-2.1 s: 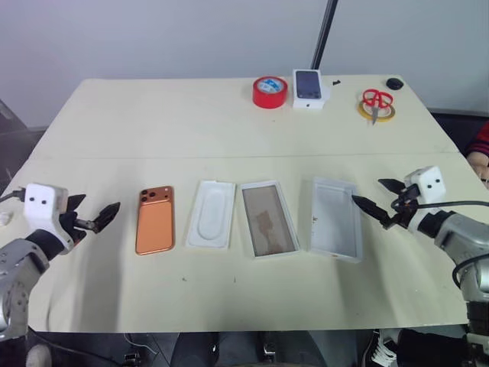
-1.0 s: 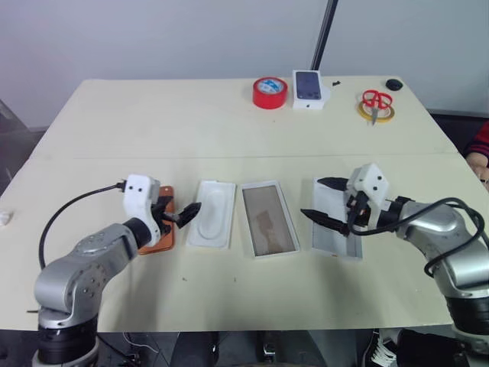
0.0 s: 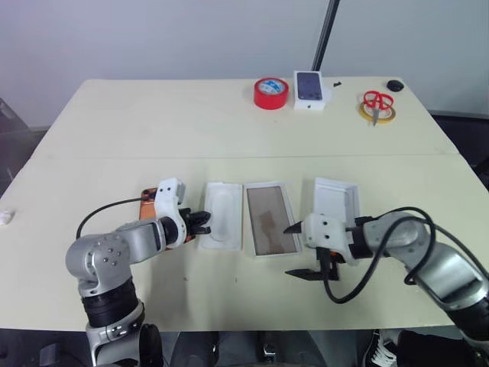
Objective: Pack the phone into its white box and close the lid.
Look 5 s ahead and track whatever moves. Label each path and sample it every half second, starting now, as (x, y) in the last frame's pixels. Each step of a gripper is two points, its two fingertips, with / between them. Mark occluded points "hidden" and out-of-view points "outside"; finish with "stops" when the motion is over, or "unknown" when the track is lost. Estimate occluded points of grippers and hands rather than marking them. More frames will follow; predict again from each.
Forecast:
white insert tray: (222, 216) (202, 197) (187, 182) (221, 189) (236, 196) (235, 199) (235, 199) (235, 198) (235, 197) (236, 198) (237, 201)
white box base with brown interior: (272, 219) (263, 219) (242, 200) (239, 199) (237, 200) (235, 200) (235, 200) (235, 200) (235, 199) (236, 200) (237, 203)
left gripper: (212, 215)/(211, 230) (190, 198)/(190, 212) (174, 182)/(173, 195) (209, 188)/(208, 201) (217, 188)/(206, 196) (202, 191)/(176, 187) (195, 221)/(171, 202) (202, 237)/(180, 214) (199, 231)/(176, 210) (191, 228)/(167, 208) (190, 241)/(168, 219)
right gripper: (285, 272)/(283, 232) (266, 259)/(267, 248) (238, 238)/(240, 226) (253, 231)/(257, 199) (264, 209)/(269, 187) (256, 188)/(258, 184) (234, 185)/(236, 182) (228, 188)/(229, 185) (226, 189)/(228, 186) (225, 199)/(226, 196) (231, 223)/(231, 220)

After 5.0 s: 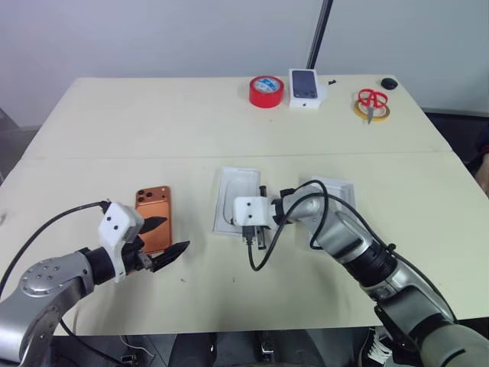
orange phone: (153, 221) (153, 221) (153, 221) (161, 219) (171, 215) (172, 213) (172, 210) (171, 201) (207, 191) (240, 195) (246, 201)
white insert tray: (237, 201) (237, 203) (238, 203) (244, 203) stops
white box base with brown interior: (237, 203) (237, 204) (238, 205) (244, 204) stops
left gripper: (190, 241)/(168, 219) (180, 226)/(155, 207) (144, 215)/(117, 220) (170, 218)/(144, 221) (181, 218)/(153, 220) (183, 212)/(156, 218) (176, 207)/(161, 214) (169, 199)/(164, 207) (204, 189)/(199, 197) (239, 189)/(233, 197) (231, 189)/(214, 196)
right gripper: (231, 223)/(231, 220) (222, 192)/(223, 189) (190, 214)/(191, 211) (186, 232)/(186, 229) (188, 230)/(189, 227) (188, 229)/(189, 226) (187, 229)/(188, 226) (197, 209)/(199, 206) (254, 197)/(255, 195) (292, 198)/(293, 196) (292, 192)/(293, 190)

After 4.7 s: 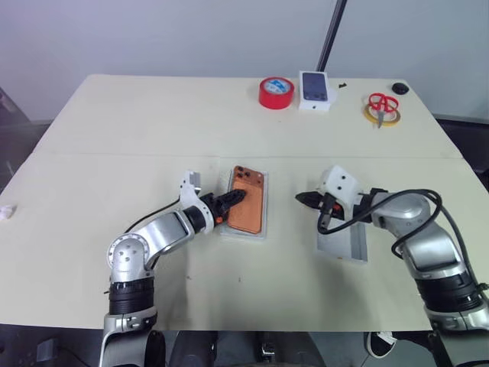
orange phone: (246, 200) (246, 203) (260, 208) (273, 213) (295, 227) (306, 235) stops
white insert tray: (245, 203) (246, 203) (260, 209) (273, 214) (295, 228) (306, 235) stops
white box base with brown interior: (246, 205) (246, 205) (260, 210) (273, 215) (295, 228) (306, 236) stops
white box lid with orange phone picture: (342, 220) (342, 220) (344, 221) (346, 221) (355, 223) (365, 226) (366, 226) (366, 226) (339, 201) (312, 176) (285, 189)
left gripper: (246, 192)/(239, 200) (222, 187)/(197, 194) (237, 201)/(222, 204) (251, 215)/(248, 214) (272, 229)/(270, 227) (283, 237)/(281, 235) (278, 231)/(277, 229) (261, 223)/(260, 222) (249, 213)/(248, 212) (237, 203)/(236, 202) (236, 200)/(235, 198)
right gripper: (295, 197)/(296, 196) (290, 188)/(291, 187) (293, 204)/(294, 201) (296, 219)/(297, 216) (317, 236)/(317, 233) (329, 243)/(330, 239) (330, 234)/(334, 223) (341, 226)/(362, 210) (319, 199)/(336, 191) (297, 172)/(310, 171) (273, 182)/(284, 183)

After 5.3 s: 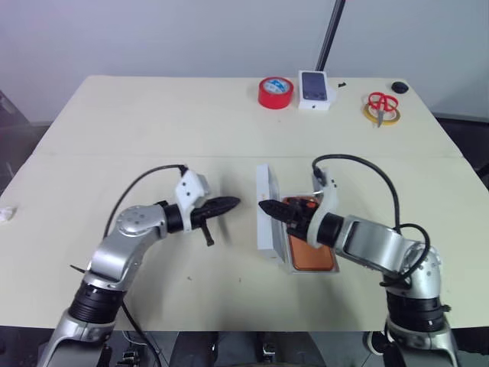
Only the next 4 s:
white box lid with orange phone picture: (270, 212) (293, 215) (295, 224) (301, 226) (310, 228) (314, 231) stops
left gripper: (241, 200)/(239, 199) (283, 219)/(282, 217) (272, 205)/(270, 204) (272, 213)/(271, 211) (283, 224)/(281, 222) (287, 227)/(285, 225) (288, 225)/(286, 223) (291, 219)/(289, 217) (296, 216)/(295, 214)
right gripper: (258, 203)/(269, 203) (303, 195)/(313, 197) (329, 203)/(332, 201) (330, 214)/(330, 209) (332, 222)/(333, 219) (337, 230)/(337, 227) (340, 233)/(341, 230) (339, 245)/(340, 243) (334, 264)/(335, 261)

